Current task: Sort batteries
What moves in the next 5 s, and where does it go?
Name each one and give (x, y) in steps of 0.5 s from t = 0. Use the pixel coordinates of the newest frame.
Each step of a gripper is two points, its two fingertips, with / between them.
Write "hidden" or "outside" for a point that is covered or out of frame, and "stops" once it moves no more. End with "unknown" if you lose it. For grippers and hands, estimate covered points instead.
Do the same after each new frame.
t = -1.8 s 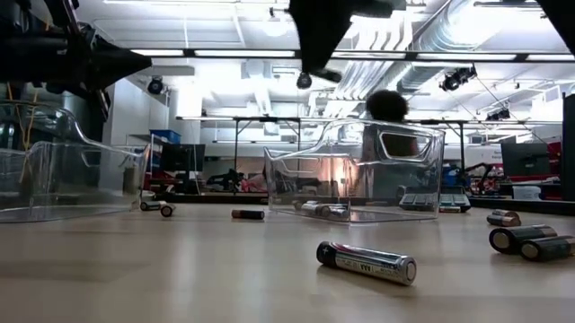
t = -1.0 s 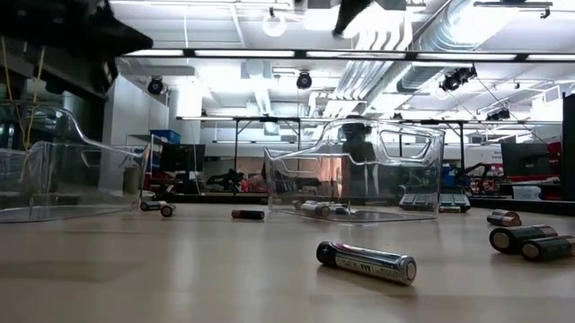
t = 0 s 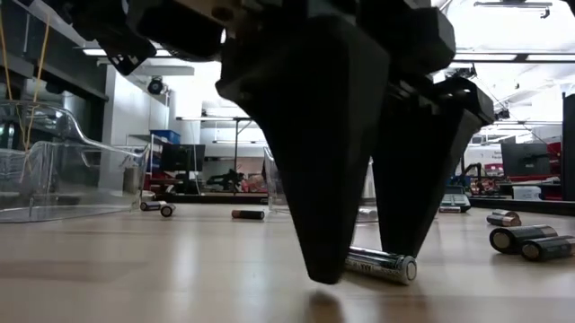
silver AAA battery: (367, 263) (344, 115) (327, 100) (334, 208) stops
black and copper battery: (248, 214) (248, 214) (248, 214) (248, 214) (248, 214) (248, 214) (248, 214) (160, 164) (72, 113) (79, 206) (79, 206)
robot's left gripper: (154, 53)/(154, 53) outside (157, 58)/(156, 56) (193, 87)/(192, 78) (223, 136)/(221, 133) (249, 189)/(240, 192) (239, 221)/(234, 222) (192, 76)/(192, 75) (78, 117)/(76, 115) (186, 108)/(171, 106) (208, 179)/(183, 183)
robot's right gripper: (355, 305)/(421, 287) (371, 140)/(374, 140) (321, 97)/(329, 97) (336, 114)/(347, 108) (460, 86)/(478, 99) (450, 95)/(466, 112) (446, 93)/(464, 111) (439, 91)/(457, 108) (431, 86)/(449, 104) stops

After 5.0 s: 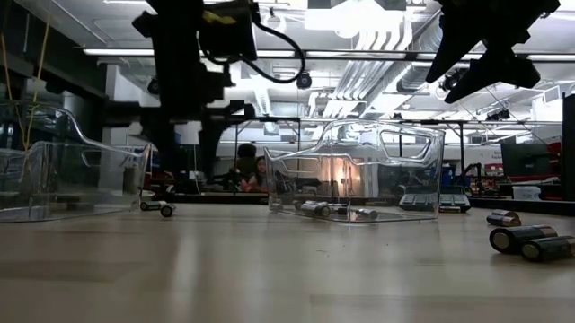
black and copper battery: (168, 210) (168, 210) (174, 211) (177, 204) (151, 204) (126, 205) (105, 205) stops
black and copper battery: (151, 205) (151, 205) (151, 205) (153, 205) (164, 206) (175, 206) (184, 206) (189, 206) (188, 206) (197, 194) (210, 137)
robot's left gripper: (208, 179)/(183, 183) (186, 197)/(161, 198) (182, 212)/(161, 213) (182, 204)/(178, 205) (202, 97)/(200, 97) (112, 105)/(111, 101) (187, 148)/(201, 146) (189, 187)/(205, 189) (183, 199)/(202, 201) (187, 215)/(198, 216) (234, 106)/(237, 104)

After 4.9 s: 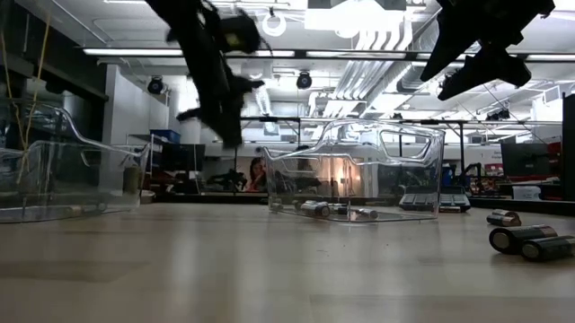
black and copper battery: (82, 209) (82, 209) (76, 210) (55, 211) (57, 210) (62, 210) stops
black and copper battery: (101, 206) (101, 206) (99, 206) (99, 206) (99, 206) (95, 207) (91, 207) stops
black and copper battery: (232, 144) (121, 107) (99, 177) (106, 205) stops
black and copper battery: (381, 203) (381, 203) (381, 203) (381, 203) (381, 203) (381, 203) (380, 196) (290, 125) (182, 102) (111, 113) (46, 186)
robot's left gripper: (235, 142)/(238, 142) (111, 70)/(113, 69) (77, 112)/(81, 106) (149, 98)/(159, 86) (181, 88)/(196, 73) (186, 87)/(201, 73) (200, 68)/(212, 52) (202, 56)/(215, 45) outside outside outside
robot's right gripper: (423, 82)/(439, 99) (401, 71)/(419, 90) (351, 49)/(364, 72) (361, 143)/(378, 147) (373, 181)/(383, 182) (376, 208)/(386, 207) (377, 206)/(378, 205) (302, 119)/(302, 119) (180, 91)/(181, 92) (102, 98)/(103, 101) (171, 98)/(182, 115)

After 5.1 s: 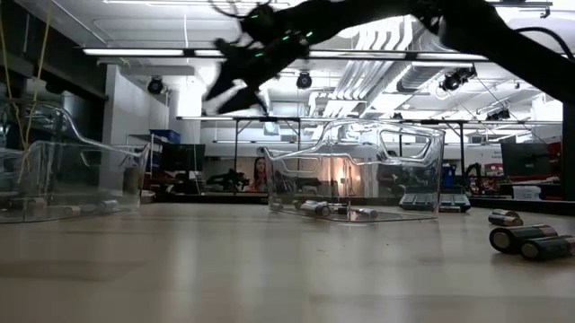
black and copper battery: (271, 202) (271, 202) (271, 202) (271, 202) (271, 202) (271, 202) (269, 203) (265, 204) (261, 205) stops
robot's left gripper: outside (238, 87)/(248, 84) (289, 157)/(289, 157) (276, 194)/(276, 194) (271, 197)/(271, 197) (275, 199)/(275, 199) (273, 187)/(273, 187) (268, 189)/(268, 191) (265, 195)/(262, 196) (264, 206)/(260, 206) (254, 207)/(254, 207)
robot's right gripper: (204, 100)/(214, 112) (309, 101)/(310, 101) (340, 43)/(341, 43) (342, 32)/(342, 32) stops

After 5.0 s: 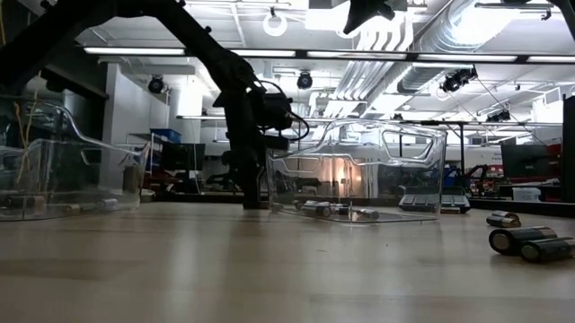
black and copper battery: (256, 205) (225, 119) (111, 85) (87, 132) (64, 178) (49, 207) (45, 207) stops
black and copper battery: (523, 239) (523, 239) (523, 239) (523, 239) (523, 239) (522, 239) (520, 239) (492, 230) (280, 93) (116, 71) (73, 178)
robot's left gripper: (254, 207)/(254, 207) (223, 122)/(223, 121) (106, 88)/(107, 86) (76, 117)/(87, 108) (112, 94)/(111, 77) (139, 77)/(139, 60) (151, 72)/(157, 54) (151, 72)/(157, 53) outside outside outside
robot's right gripper: (343, 33)/(343, 33) (340, 32)/(340, 32) (330, 25)/(330, 25) (323, 15)/(324, 20) outside/(419, 15) (553, 182)/(535, 186) (555, 233)/(524, 228) (535, 255)/(521, 252) (252, 50)/(252, 51) (108, 60)/(110, 62) (101, 75)/(121, 96)

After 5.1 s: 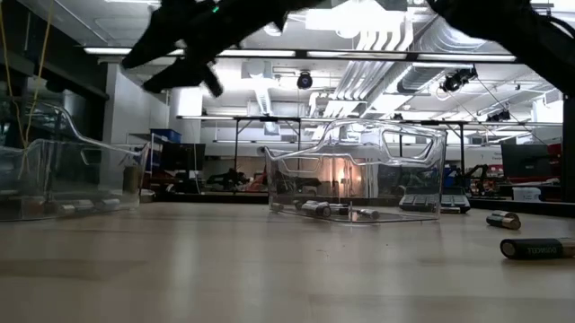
black and copper battery: (540, 249) (540, 249) (540, 249) (488, 220) (228, 75) (88, 140) (36, 207) stops
robot's right gripper: (121, 62)/(140, 84) (377, 21)/(351, 54) outside/(539, 200) (517, 248)/(504, 245) (195, 40)/(196, 41) (94, 36)/(108, 51) (238, 96)/(245, 107) (493, 109)/(507, 125) (476, 202)/(511, 208) (492, 209)/(520, 212) (488, 173)/(512, 175)

